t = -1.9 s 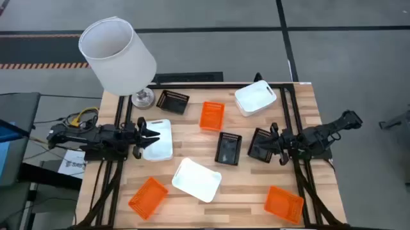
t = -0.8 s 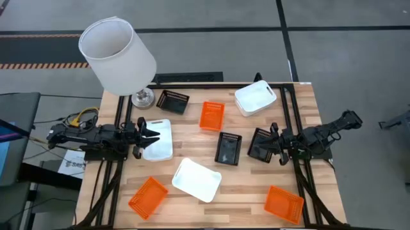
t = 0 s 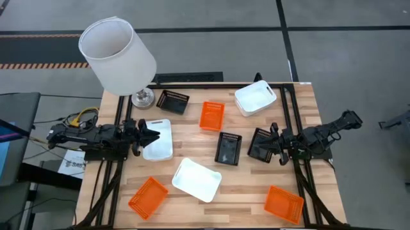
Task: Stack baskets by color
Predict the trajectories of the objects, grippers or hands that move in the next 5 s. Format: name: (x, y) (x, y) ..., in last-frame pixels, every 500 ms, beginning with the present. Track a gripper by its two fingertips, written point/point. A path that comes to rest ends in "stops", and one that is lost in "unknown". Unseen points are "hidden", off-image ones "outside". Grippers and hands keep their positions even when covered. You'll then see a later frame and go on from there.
black plastic basket: (173, 102) (173, 102) (173, 102) (173, 102) (173, 102) (173, 102) (173, 102) (173, 102) (173, 102) (173, 99) (186, 100)
robot's left gripper: (160, 135)/(160, 138) (159, 127)/(158, 127) (137, 100)/(135, 99) (154, 96)/(154, 97) (171, 107)/(176, 116) (172, 100)/(183, 106) (175, 99)/(179, 110) (181, 105)/(181, 115) (180, 105)/(178, 115) (178, 107)/(178, 110) (185, 103)/(185, 103)
robot's right gripper: (259, 147)/(258, 143) (259, 146)/(258, 141) (264, 135)/(262, 132) (289, 110)/(285, 108) (275, 111)/(273, 107) (272, 114)/(270, 109) stops

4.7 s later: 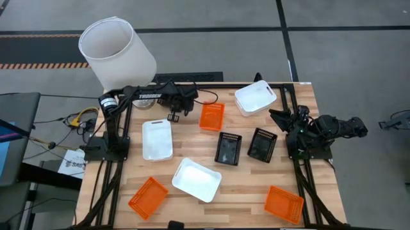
black plastic basket: (173, 98) (195, 102) (216, 106) (226, 121) (231, 134) (231, 139) (231, 143) (230, 146) stops
robot's left gripper: (178, 107)/(178, 107) (193, 100)/(193, 100) (212, 112)/(212, 112) (215, 132)/(215, 132) (218, 144)/(218, 144) (220, 150)/(220, 150) (220, 149)/(220, 149) (220, 151)/(219, 151) (228, 145)/(220, 147) (207, 132)/(206, 141) (189, 150)/(192, 156)

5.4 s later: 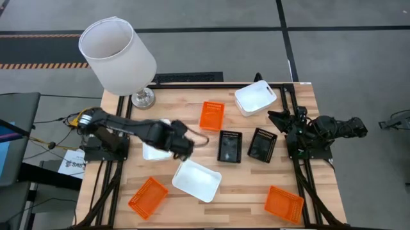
orange plastic basket: (148, 198) (148, 198) (148, 199) (150, 203) (153, 208) (164, 190) (190, 140) (201, 105) (208, 104) (211, 113) (210, 118)
robot's left gripper: (176, 138)/(181, 142) (155, 168)/(161, 171) (140, 186)/(146, 189) (140, 187)/(145, 191) (145, 197)/(145, 197) (158, 199)/(158, 199) (189, 137)/(189, 137) (186, 97)/(186, 97) (203, 103)/(203, 103) (202, 112)/(202, 112) (201, 116)/(201, 116)

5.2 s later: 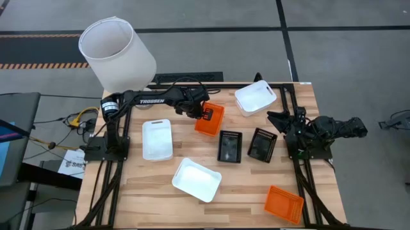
orange plastic basket: (209, 119) (210, 120) (210, 121) (208, 121) (203, 121) (199, 126) (197, 128) stops
orange plastic basket: (209, 121) (210, 122) (210, 122) (208, 122) (203, 122) (199, 126) (197, 129) stops
robot's left gripper: (201, 117)/(201, 117) (199, 117)/(203, 118) (205, 110)/(208, 112) (202, 116)/(204, 117) (196, 122)/(201, 124) (190, 134)/(194, 137) (198, 133)/(202, 135) (204, 132)/(207, 136) (190, 146)/(193, 151) (188, 151)/(191, 156) (188, 151)/(191, 157)
robot's right gripper: (268, 117)/(267, 112) (268, 117)/(267, 112) (268, 117)/(267, 112) (268, 118)/(267, 113) (268, 117)/(267, 112) (268, 117)/(267, 112) (260, 136)/(259, 133) (268, 173)/(267, 171) (286, 193)/(288, 189) (283, 195)/(285, 191) (279, 199)/(279, 194)

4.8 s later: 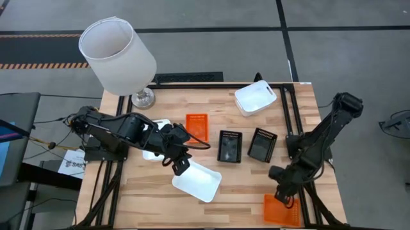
orange plastic basket: (281, 210) (281, 210) (281, 209) (273, 195) (241, 145) (221, 91) (214, 97) (210, 101) stops
robot's left gripper: (188, 151)/(191, 157) (188, 151)/(191, 156) (188, 150)/(191, 155) (188, 148)/(191, 153) (182, 133)/(186, 138) (179, 115)/(184, 118) (176, 100)/(184, 104) (175, 83)/(183, 89) (193, 73)/(197, 81) (204, 82)/(207, 89) (209, 80)/(210, 88)
robot's right gripper: (279, 198)/(281, 193) (281, 200)/(280, 193) (279, 200)/(279, 191) (274, 194)/(274, 194) (241, 126)/(241, 125) (224, 82)/(224, 82) (216, 94)/(217, 93) (210, 90)/(215, 87) (238, 79)/(244, 74) (255, 89)/(259, 85) (246, 101)/(250, 96)

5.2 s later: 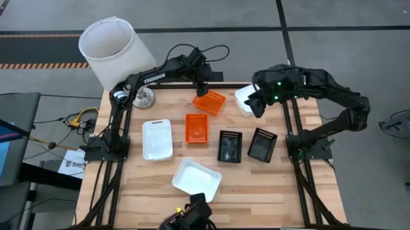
orange plastic basket: (197, 128) (197, 128) (197, 128) (197, 128) (197, 128) (195, 130) (191, 136) stops
orange plastic basket: (197, 129) (197, 129) (197, 129) (197, 129) (197, 129) (195, 131) (191, 137) stops
orange plastic basket: (209, 102) (209, 102) (209, 102) (209, 102) (208, 101) (206, 101) (202, 100) (204, 93) (196, 109) (191, 120) (192, 120)
robot's left gripper: (209, 80)/(210, 88) (200, 82)/(204, 89) (204, 80)/(207, 87) (202, 83)/(205, 90) (201, 83)/(204, 90) (195, 88)/(199, 93) (199, 88)/(199, 89) (203, 76)/(203, 76) (197, 95)/(197, 95) (194, 105)/(194, 105) (197, 106)/(197, 106)

